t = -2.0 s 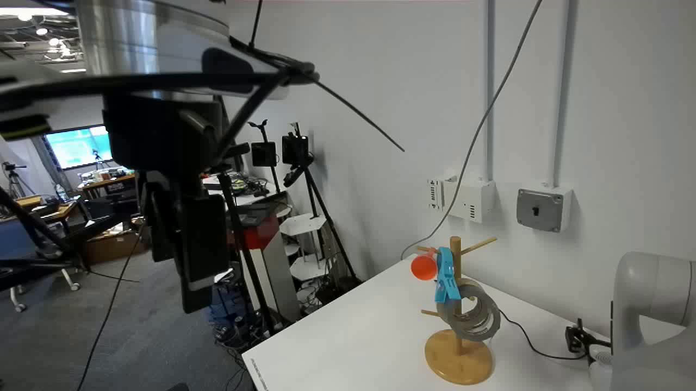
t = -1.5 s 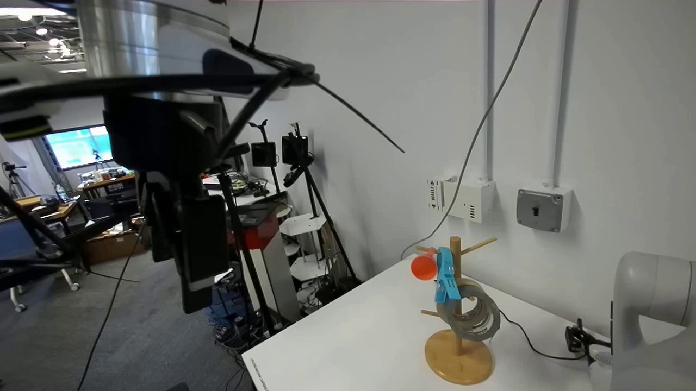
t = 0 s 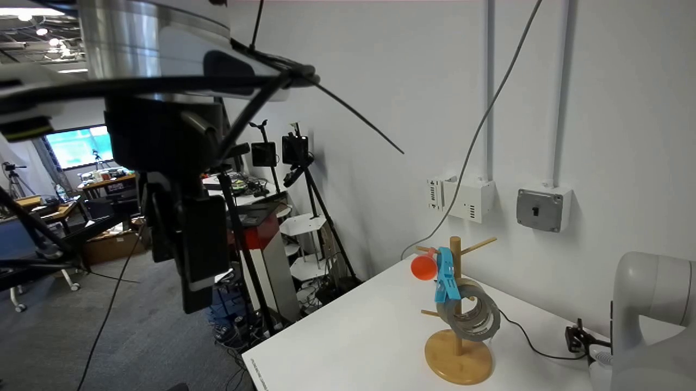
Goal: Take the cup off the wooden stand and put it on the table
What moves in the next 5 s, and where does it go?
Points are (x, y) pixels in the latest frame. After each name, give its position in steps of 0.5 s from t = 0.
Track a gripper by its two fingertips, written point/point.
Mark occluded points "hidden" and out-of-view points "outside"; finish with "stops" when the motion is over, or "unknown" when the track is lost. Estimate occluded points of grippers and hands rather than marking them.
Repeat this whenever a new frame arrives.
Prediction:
gripper: (197, 308)/(167, 262) (204, 310)/(173, 266) (249, 296)/(214, 265) (291, 271)/(260, 248) (319, 258)/(291, 239) (320, 258)/(293, 239) (325, 264)/(297, 244) (350, 266)/(322, 247) (373, 252)/(343, 239) (375, 248)/(346, 236) (379, 266)/(349, 253)

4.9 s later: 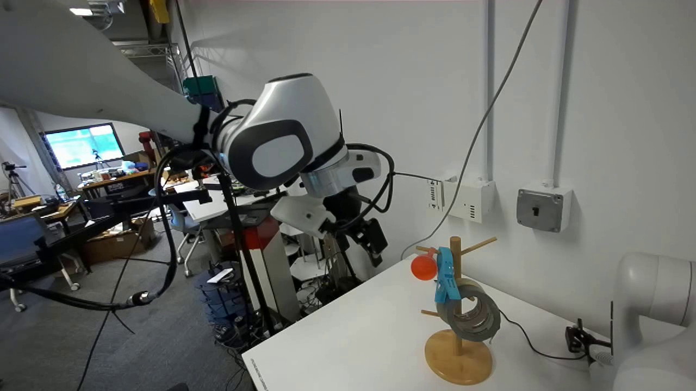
orange cup: (424, 267) (424, 267) (424, 267) (424, 267) (424, 267) (426, 265) (428, 262) (426, 258) (417, 254) (407, 248) (395, 240)
gripper: (378, 263)/(348, 250) (391, 279)/(360, 266) (401, 280)/(367, 269) (414, 264)/(381, 253) (424, 274)/(391, 261) (425, 268)/(393, 256) (422, 265)/(405, 258) (417, 259)/(415, 259) (408, 256)/(406, 255) (396, 250)/(394, 249) (387, 241)/(385, 240)

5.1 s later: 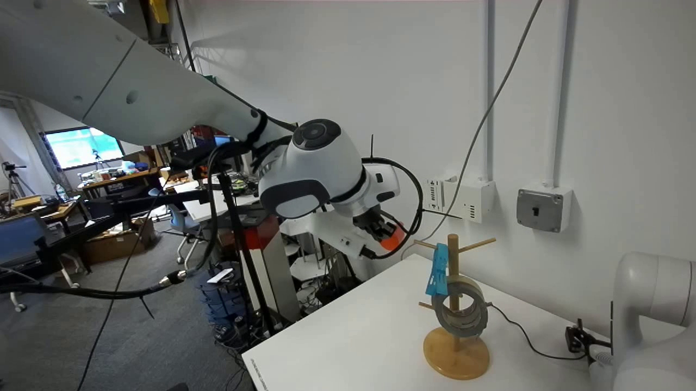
orange cup: (391, 238) (363, 251) (380, 298) (401, 346) hidden hidden hidden hidden hidden hidden hidden
gripper: (381, 239)/(380, 238) (354, 250)/(352, 249) (357, 304)/(355, 303) (383, 352)/(382, 350) (408, 377)/(407, 375) outside outside outside outside outside outside/(423, 380)

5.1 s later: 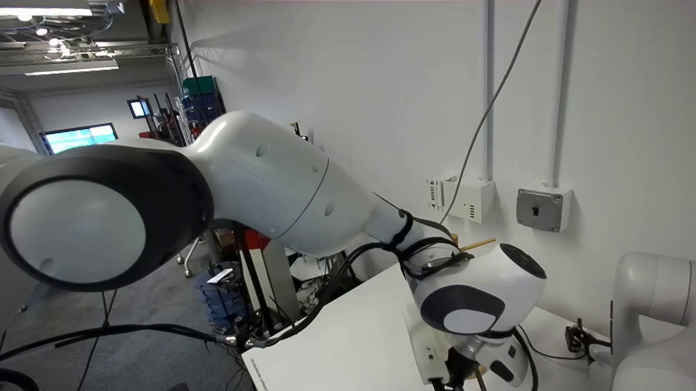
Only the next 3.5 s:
gripper: outside/(423, 373) (434, 384)/(415, 342) (425, 351)/(398, 317) (412, 322)/(380, 295) (393, 295)/(359, 274) (380, 286)/(347, 267) stops

